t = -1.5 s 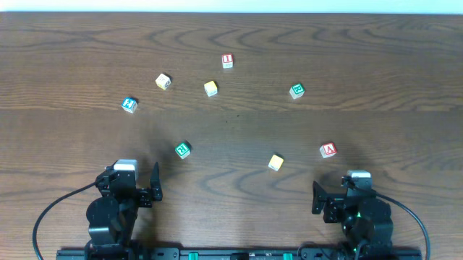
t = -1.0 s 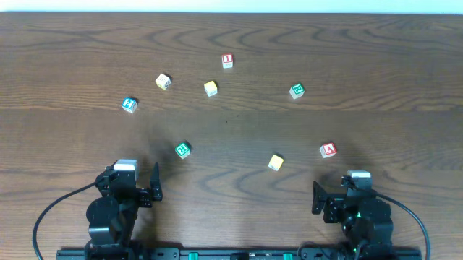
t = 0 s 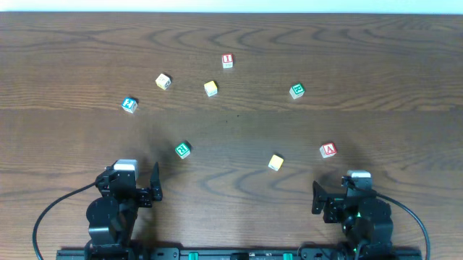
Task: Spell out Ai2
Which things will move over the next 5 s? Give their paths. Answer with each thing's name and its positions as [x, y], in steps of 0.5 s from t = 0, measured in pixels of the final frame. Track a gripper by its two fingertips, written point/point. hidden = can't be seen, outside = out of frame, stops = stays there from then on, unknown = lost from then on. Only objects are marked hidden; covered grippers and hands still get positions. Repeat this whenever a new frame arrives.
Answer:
robot's right gripper: [316, 183]/[351, 183] [320, 165]/[357, 165] [303, 167]/[329, 165] [293, 170]/[317, 160] [287, 125]/[314, 117] [236, 53]/[267, 42] [203, 47]/[231, 36] [211, 58]/[238, 48] [224, 57]/[242, 52] [227, 60]/[240, 56] [227, 61]/[234, 58]

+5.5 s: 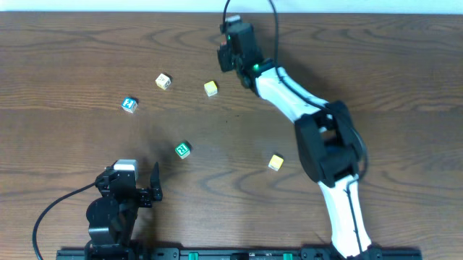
red letter I block: [226, 48] hidden hidden [246, 99] hidden hidden hidden hidden hidden hidden hidden
robot's right gripper: [224, 47]/[232, 45] [224, 32]/[233, 29] [231, 41]/[241, 38] [242, 108]/[250, 106] [240, 109]/[248, 110] [239, 113]/[247, 114] [233, 109]/[241, 110] [235, 112]/[243, 112] [237, 113]/[245, 114] [235, 112]/[246, 113] [232, 110]/[245, 111]

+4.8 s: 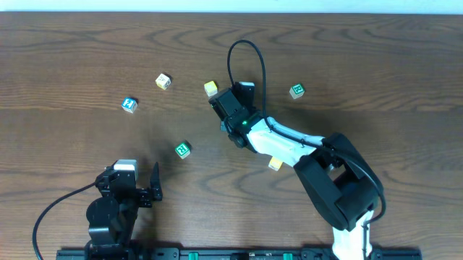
red letter A block: hidden hidden [328, 149] [328, 149] hidden hidden hidden hidden hidden [260, 68] hidden
robot's right gripper: [234, 112]/[246, 113] [231, 103]/[249, 104] [223, 39]/[267, 36] [316, 89]/[367, 82] [316, 141]/[354, 140] [317, 148]/[347, 147] [322, 153]/[345, 151] [321, 152]/[337, 150] [325, 150]/[333, 149] [303, 89]/[312, 88] [220, 94]/[229, 92]

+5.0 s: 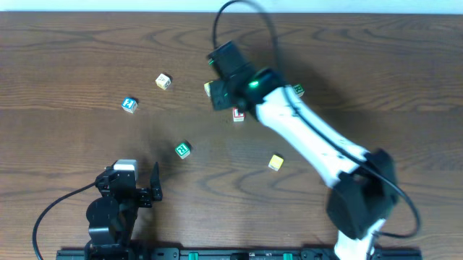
robot's right gripper: [220, 94]/[229, 92] [219, 111]/[227, 109] [221, 115]/[229, 114] [217, 120]/[224, 119] [218, 119]/[225, 118] [218, 117]/[226, 116] [216, 117]/[228, 116] [214, 110]/[225, 109] [214, 74]/[214, 74] [208, 80]/[208, 80] [261, 112]/[300, 87]

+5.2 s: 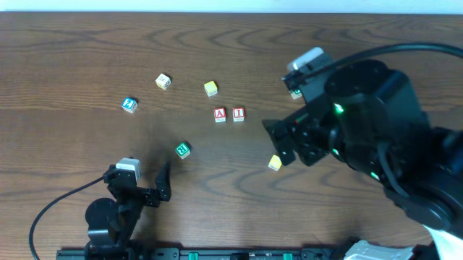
robot's left gripper: [135, 159]/[168, 163] [146, 151]/[172, 153] [124, 143]/[159, 136] [116, 125]/[151, 126] [108, 99]/[139, 111] [115, 97]/[143, 111] [120, 98]/[139, 107] [124, 99]/[139, 106] [124, 104]/[136, 109] [127, 106]/[134, 110] [127, 96]/[135, 98]
robot's right gripper: [266, 124]/[314, 93] [273, 130]/[319, 101] [280, 96]/[321, 76] [289, 82]/[324, 66] [289, 85]/[323, 69] [289, 85]/[322, 69] [289, 86]/[322, 69] [289, 85]/[322, 69] [289, 85]/[322, 69] [289, 85]/[322, 68] [295, 72]/[330, 57]

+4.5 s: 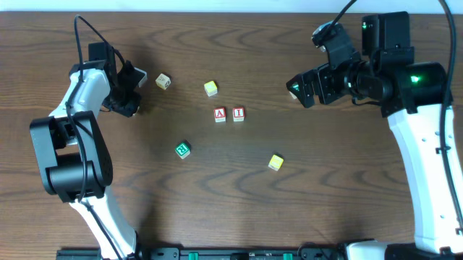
blue number 2 block: [132, 108] hidden hidden hidden hidden hidden hidden hidden hidden [258, 111] [258, 111]
robot's left gripper: [127, 106]/[134, 110] [127, 96]/[135, 98] [196, 58]/[204, 59] [267, 85]/[276, 86] [257, 108]/[266, 107] [254, 112]/[262, 112] [252, 112]/[261, 111] [251, 115]/[260, 114] [249, 115]/[262, 114] [251, 102]/[265, 101] [237, 54]/[254, 52]
robot's right gripper: [289, 85]/[322, 68] [295, 72]/[330, 57] [351, 54]/[397, 45] [366, 65]/[415, 59] [371, 80]/[423, 76] [371, 82]/[423, 77] [370, 82]/[423, 77] [370, 82]/[423, 77] [370, 81]/[423, 77] [370, 82]/[422, 78] [358, 72]/[403, 71]

